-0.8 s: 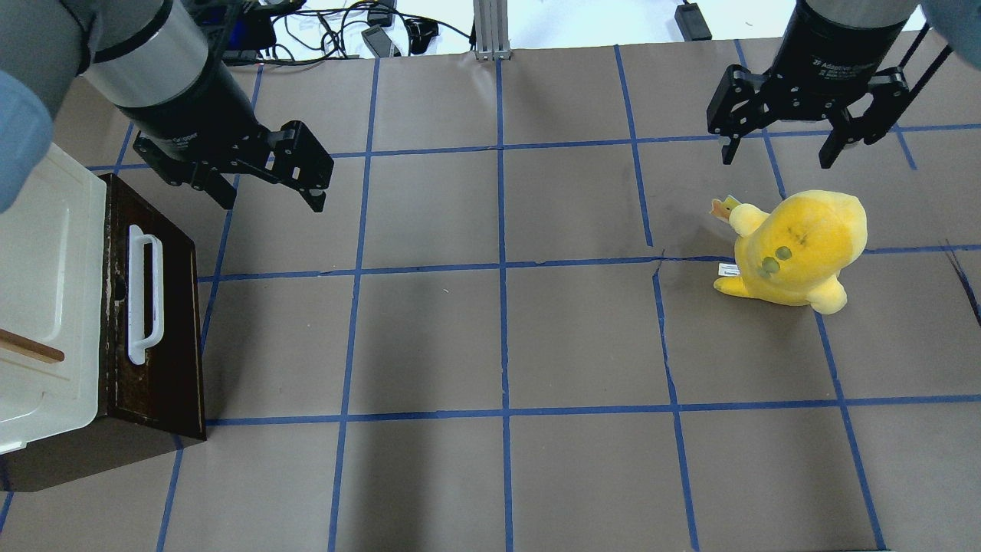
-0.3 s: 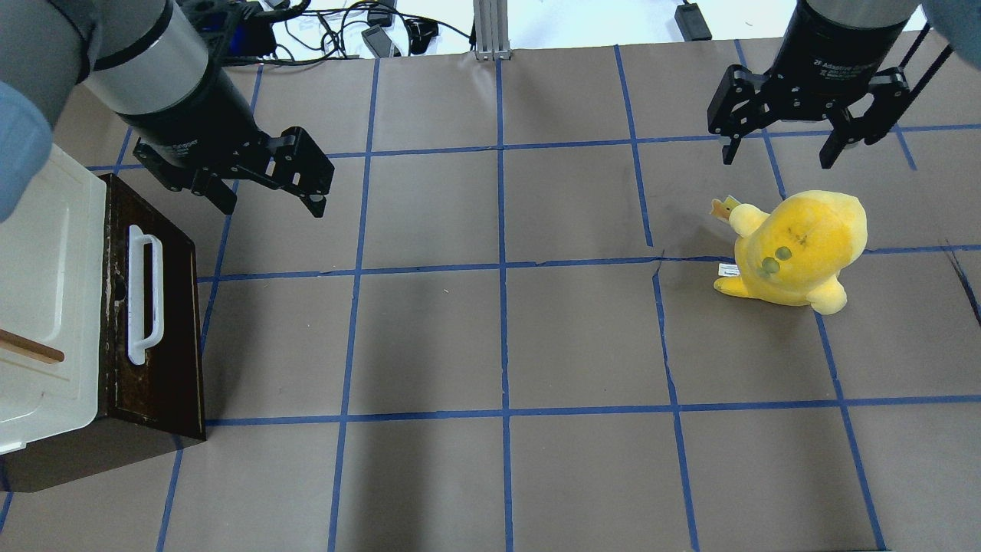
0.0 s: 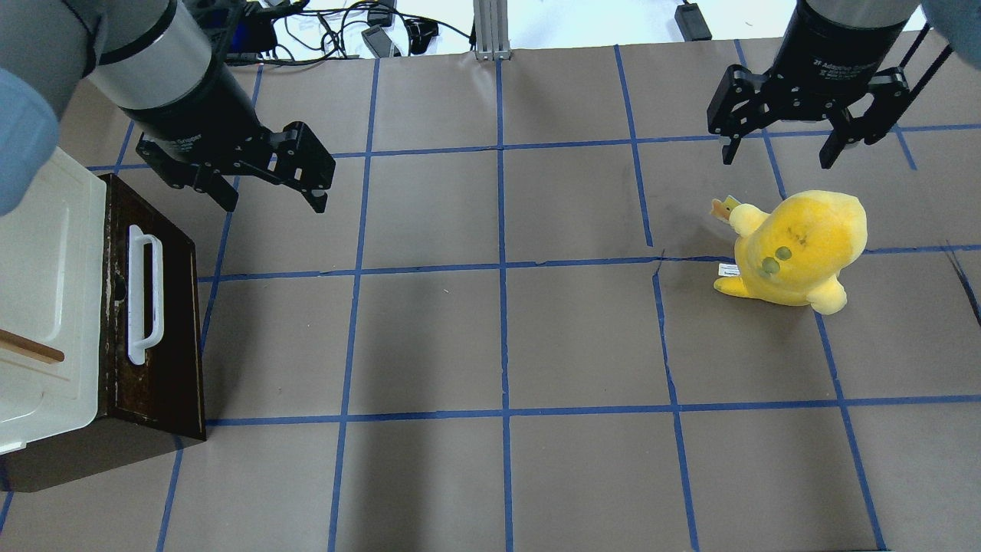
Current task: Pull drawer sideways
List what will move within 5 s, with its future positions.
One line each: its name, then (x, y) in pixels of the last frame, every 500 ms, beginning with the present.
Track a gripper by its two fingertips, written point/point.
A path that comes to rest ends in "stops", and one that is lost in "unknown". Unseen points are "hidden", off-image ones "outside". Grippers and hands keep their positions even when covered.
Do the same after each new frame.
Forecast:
dark wooden drawer with white handle: (89, 310) (89, 310) (89, 310) (89, 310) (89, 310) (89, 310) (89, 310) (89, 310) (95, 308) (109, 305) (126, 301)
robot's left gripper: (239, 205)/(321, 204) (241, 220)/(320, 224) (222, 260)/(290, 285) (182, 274)/(237, 311) (164, 280)/(215, 316) (143, 273)/(190, 316) (137, 275)/(177, 313) (144, 285)/(159, 299) (146, 284)/(161, 298) (165, 279)/(179, 293) (185, 274)/(199, 289)

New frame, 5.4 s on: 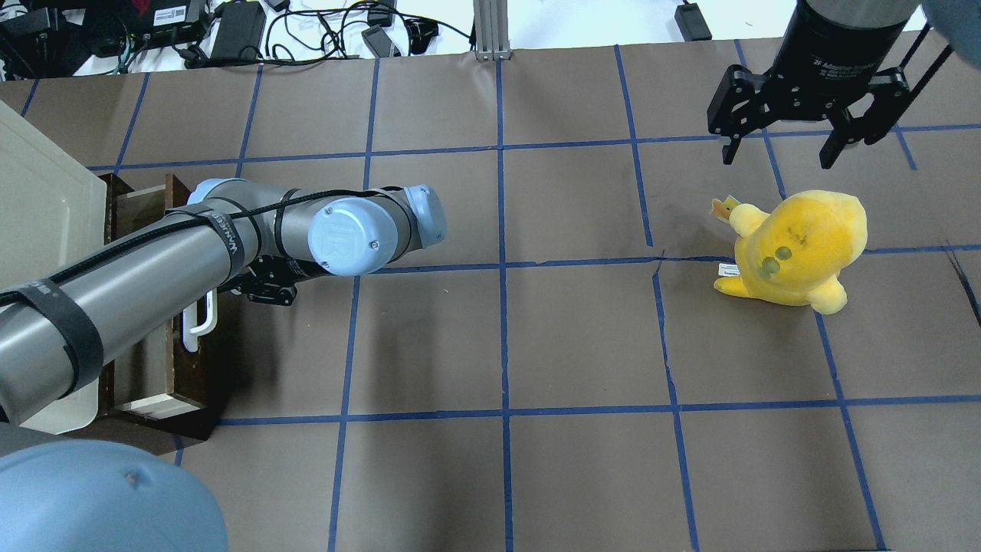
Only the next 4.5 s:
dark wooden drawer with white handle: (139, 299) (153, 297) (166, 296) stops
robot's left gripper: (200, 272)/(212, 287) (215, 268)/(227, 283) (227, 266)/(239, 281) (232, 263)/(246, 280) (230, 241)/(274, 280) (248, 219)/(316, 246) (259, 208)/(340, 217) (222, 200)/(302, 195) (191, 195)/(273, 187) (185, 195)/(269, 186)

